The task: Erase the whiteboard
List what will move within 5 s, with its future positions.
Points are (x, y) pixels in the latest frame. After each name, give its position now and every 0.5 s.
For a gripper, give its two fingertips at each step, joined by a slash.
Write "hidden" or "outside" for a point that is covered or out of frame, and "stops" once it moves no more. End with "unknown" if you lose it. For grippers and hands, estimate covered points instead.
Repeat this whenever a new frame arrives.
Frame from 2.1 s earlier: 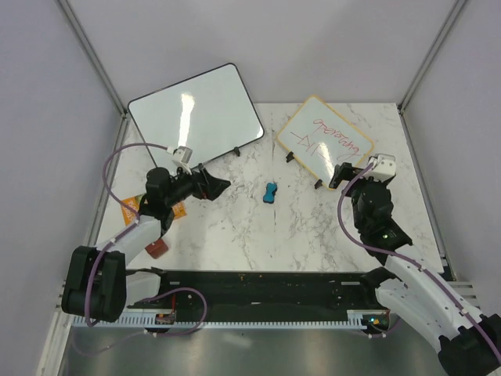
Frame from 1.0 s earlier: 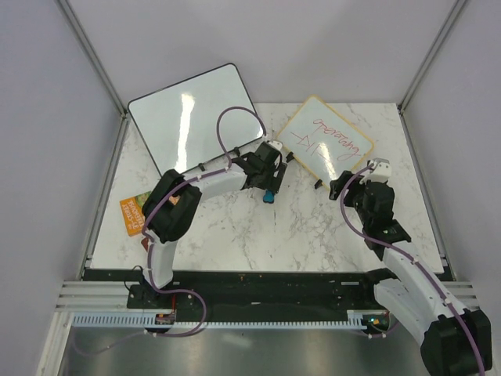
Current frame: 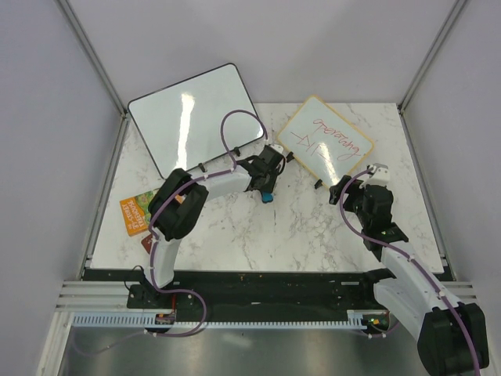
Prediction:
robot's left gripper: (261, 184)/(269, 187) (260, 176)/(278, 183) (256, 183)/(274, 189) (259, 192)/(276, 197) (257, 191)/(266, 194) (256, 188)/(264, 191) (273, 153)/(282, 156) (304, 141)/(312, 145) (302, 135)/(309, 139) (290, 129)/(297, 131) (290, 137)/(297, 139)
robot's right gripper: (332, 187)/(355, 192) (332, 188)/(355, 193) (331, 188)/(354, 193) (331, 188)/(354, 193) (330, 189)/(353, 194) (332, 189)/(355, 194) (347, 179)/(369, 188) (346, 173)/(360, 180) (346, 176)/(354, 182) (344, 177)/(350, 182) (342, 170)/(345, 174)

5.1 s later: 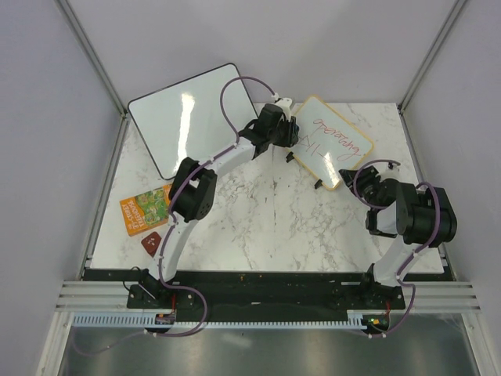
blue eraser: hidden hidden hidden (304, 138) (323, 146) hidden hidden hidden hidden hidden hidden
robot's left gripper: (290, 138)/(297, 139) (289, 137)/(296, 138) (287, 138)/(295, 138) (301, 143)/(308, 144) (323, 155)/(329, 159) (305, 145)/(312, 147) (290, 133)/(297, 132) (308, 151)/(315, 153) (316, 164)/(323, 167) (326, 172)/(333, 176) (300, 139)/(307, 141)

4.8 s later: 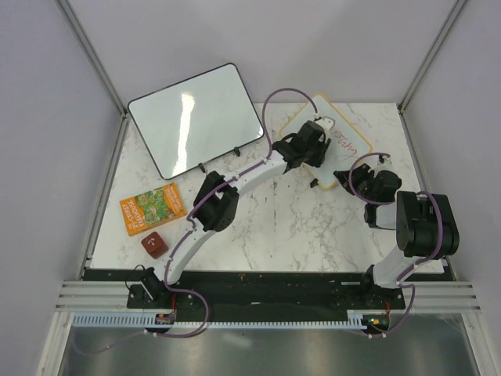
blue eraser: hidden hidden (321, 122) hidden hidden hidden hidden (330, 145) (342, 146) (325, 130) (321, 132)
robot's left gripper: (315, 155)/(322, 159) (303, 121)/(310, 123) (318, 125)/(323, 131) (329, 139)/(331, 147) (334, 160)/(335, 168) (337, 154)/(339, 161) (305, 137)/(309, 143) (340, 159)/(342, 166) (343, 150)/(346, 157) (317, 131)/(320, 138) (318, 136)/(320, 143)
robot's right gripper: (336, 174)/(338, 174) (336, 173)/(337, 174) (335, 173)/(336, 174) (333, 174)/(334, 175) (330, 174)/(332, 175) (331, 175)/(332, 176) (328, 175)/(330, 175) (328, 176)/(330, 176) (328, 176)/(329, 176) (324, 175)/(325, 175) (322, 176)/(323, 176)

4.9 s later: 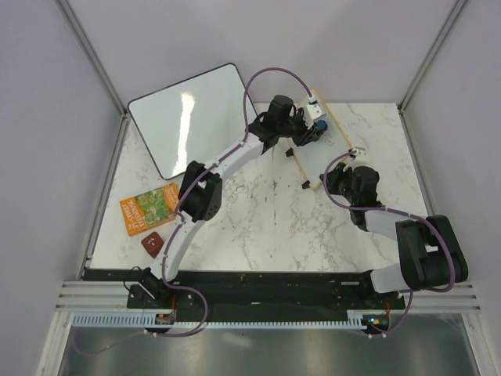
blue eraser: (319, 128) (335, 151) (336, 149) hidden hidden (312, 139) (325, 139) (315, 125) (316, 131) (324, 137) (318, 124)
robot's left gripper: (316, 132)/(319, 139) (333, 158)/(334, 165) (333, 153)/(335, 161) (297, 144)/(301, 149) (295, 142)/(299, 147) (308, 142)/(311, 148) (323, 147)/(326, 153) (314, 123)/(318, 127) (314, 137)/(317, 142) (322, 144)/(325, 149) (312, 126)/(316, 130)
robot's right gripper: (322, 176)/(323, 176) (323, 178)/(324, 178) (324, 177)/(325, 177) (320, 178)/(321, 178) (321, 187)/(322, 188) stops

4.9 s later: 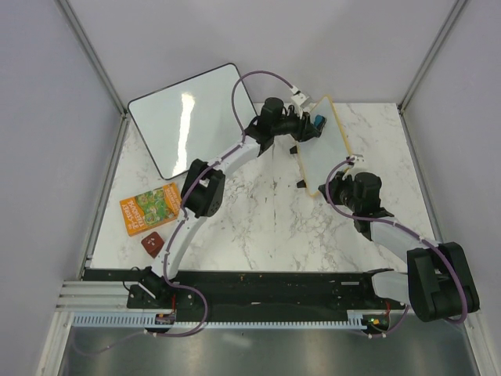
blue eraser: (319, 124) (314, 123) (322, 132) (311, 126) (312, 131) (324, 130) (325, 126) (307, 131) (299, 140) (282, 151) (262, 180)
robot's left gripper: (316, 129)/(320, 133) (313, 128)/(316, 132) (320, 138)/(322, 143) (310, 129)/(314, 133) (306, 138)/(309, 141) (322, 135)/(325, 140) (323, 131)/(326, 135) (306, 135)/(310, 137) (299, 146)/(303, 147) (281, 154)/(287, 155) (256, 192)/(262, 193)

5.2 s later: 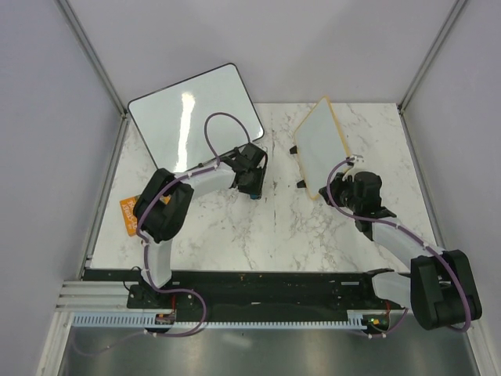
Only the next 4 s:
small yellow-framed whiteboard: (322, 147) (323, 151) (324, 154) (324, 154) (325, 154) (330, 156) stops
robot's left gripper: (253, 192)/(259, 194) (245, 192)/(261, 195) (238, 187)/(260, 194) (262, 171)/(265, 172) (282, 177)/(282, 177) (298, 186)/(298, 186) (308, 187)/(308, 187) (269, 181)/(285, 187) (243, 181)/(264, 191)
robot's right gripper: (321, 191)/(321, 191) (316, 195)/(325, 196) (314, 206)/(328, 207) (316, 201)/(331, 202) (321, 193)/(340, 194) (329, 182)/(350, 182) (330, 183)/(352, 184) (328, 186)/(350, 186) (322, 189)/(345, 189)

